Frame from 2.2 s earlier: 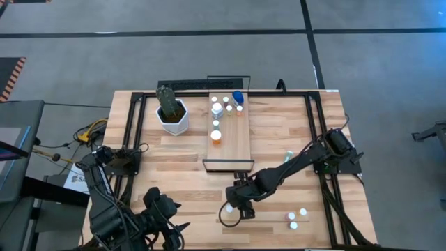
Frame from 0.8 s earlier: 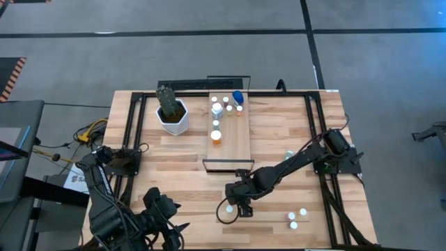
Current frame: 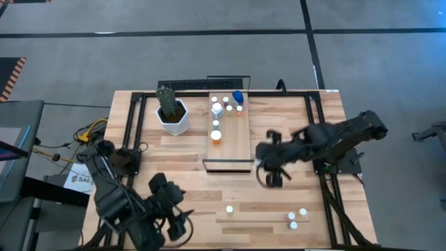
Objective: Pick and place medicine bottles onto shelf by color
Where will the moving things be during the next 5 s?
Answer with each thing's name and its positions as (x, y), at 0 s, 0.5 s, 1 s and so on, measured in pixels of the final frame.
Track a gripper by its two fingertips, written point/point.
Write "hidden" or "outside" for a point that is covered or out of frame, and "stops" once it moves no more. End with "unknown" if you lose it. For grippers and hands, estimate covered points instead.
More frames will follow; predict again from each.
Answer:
robot's left gripper: (186, 192)/(194, 208) (199, 158)/(211, 170) (201, 148)/(214, 157) (197, 132)/(210, 142) (197, 127)/(209, 137) (197, 127)/(209, 138) (197, 127)/(208, 138) (196, 133)/(208, 144) (194, 152)/(204, 165) (181, 180)/(186, 198) (177, 192)/(183, 209)
robot's right gripper: (257, 166)/(257, 159) (252, 124)/(253, 117) (244, 119)/(246, 113) (236, 118)/(238, 114) (230, 122)/(233, 118) (229, 122)/(232, 117) (228, 121)/(233, 114) (243, 119)/(247, 112) (255, 137)/(259, 130) (239, 179)/(243, 171) (225, 190)/(229, 181)

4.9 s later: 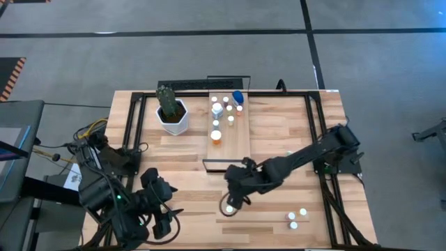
robot's left gripper: (177, 191)/(183, 209) (176, 192)/(182, 210) (174, 194)/(180, 212) (174, 194)/(180, 211) (174, 194)/(180, 212) (174, 194)/(180, 212) (174, 194)/(180, 211) (175, 192)/(182, 209) (182, 178)/(190, 194) (192, 156)/(203, 168) (207, 143)/(219, 153)
robot's right gripper: (228, 188)/(231, 180) (231, 204)/(231, 191) (230, 212)/(229, 199) (229, 214)/(229, 202) (227, 216)/(226, 204) (227, 218)/(227, 205) (227, 216)/(227, 207) (242, 208)/(242, 201) (266, 171)/(266, 164) (267, 148)/(269, 142) (253, 126)/(257, 122)

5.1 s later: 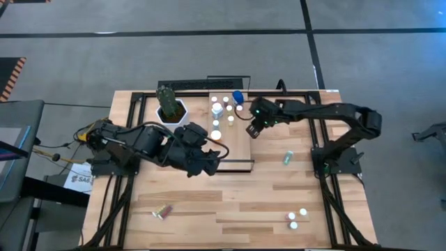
teal bottle with white cap: (288, 158) (288, 158) (288, 158) (288, 158) (288, 158) (288, 158) (288, 158) (288, 158) (288, 158) (288, 157) (283, 135)
robot's left gripper: (207, 142)/(219, 152) (201, 133)/(212, 143) (193, 130)/(205, 141) (192, 130)/(204, 140) (190, 128)/(202, 139) (188, 115)/(198, 127) (190, 106)/(198, 119) (193, 103)/(199, 116) (193, 104)/(200, 117) (195, 105)/(202, 118) (206, 101)/(213, 114)
robot's right gripper: (251, 125)/(255, 121) (241, 124)/(245, 120) (236, 123)/(240, 119) (235, 125)/(241, 119) (254, 125)/(261, 120) (285, 146)/(295, 142) (290, 156)/(300, 157) (286, 159)/(296, 162) (285, 155)/(294, 158) (287, 155)/(291, 157) (279, 136)/(283, 137)

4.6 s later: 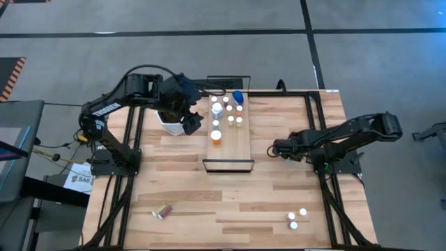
teal bottle with white cap: (288, 157) (282, 130) (276, 103) (270, 94) (264, 96) (258, 99) (255, 101) (253, 104) (254, 104) (254, 107) (252, 112)
robot's left gripper: (196, 105)/(203, 118) (211, 102)/(217, 116) (237, 106)/(238, 121) (247, 99)/(251, 113) (254, 98)/(257, 113) (254, 98)/(257, 113) (254, 100)/(256, 114) (255, 106)/(255, 110) (255, 106)/(255, 111) (251, 110)/(252, 114) (250, 115)/(251, 119)
robot's right gripper: (286, 155)/(291, 157) (277, 125)/(282, 127) (270, 94)/(273, 91) (265, 87)/(267, 83) (256, 95)/(256, 91) (255, 102)/(254, 97) (248, 110)/(247, 104) (247, 111)/(247, 104) (252, 111)/(252, 105) (266, 110)/(267, 100) (258, 116)/(259, 105)

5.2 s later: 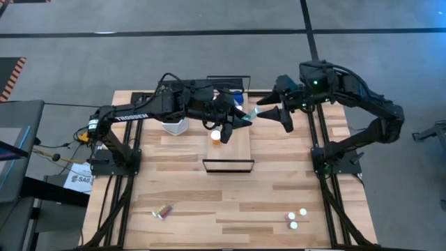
robot's left gripper: (250, 118)/(251, 121) (250, 119)/(250, 123) (249, 117)/(250, 120) (241, 112)/(244, 121) (208, 127)/(213, 136) (200, 129)/(207, 137) stops
robot's right gripper: (256, 116)/(256, 104) (252, 119)/(251, 108) (252, 116)/(252, 111) (257, 112)/(258, 106) (241, 118)/(243, 113) (233, 132)/(235, 127) (229, 129)/(232, 124) (228, 133)/(231, 128) stops

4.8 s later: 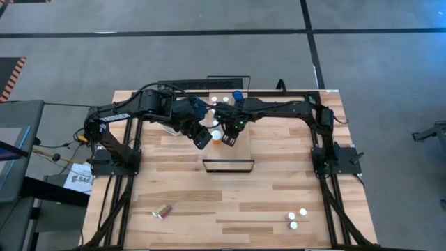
robot's left gripper: (201, 128)/(208, 135) (201, 128)/(208, 135) (201, 128)/(208, 135) (201, 128)/(208, 135) (201, 128)/(208, 135) (201, 128)/(208, 135) (201, 128)/(208, 135) (202, 128)/(209, 135) (208, 126)/(215, 133) (209, 133)/(215, 140) (211, 154)/(216, 164)
robot's right gripper: (230, 134)/(232, 129) (230, 135)/(232, 129) (230, 135)/(232, 129) (230, 134)/(232, 129) (230, 135)/(232, 129) (229, 134)/(231, 128) (231, 135)/(234, 125) (247, 144)/(250, 135) (274, 154)/(279, 145) (298, 191)/(300, 182) (310, 221)/(308, 210)

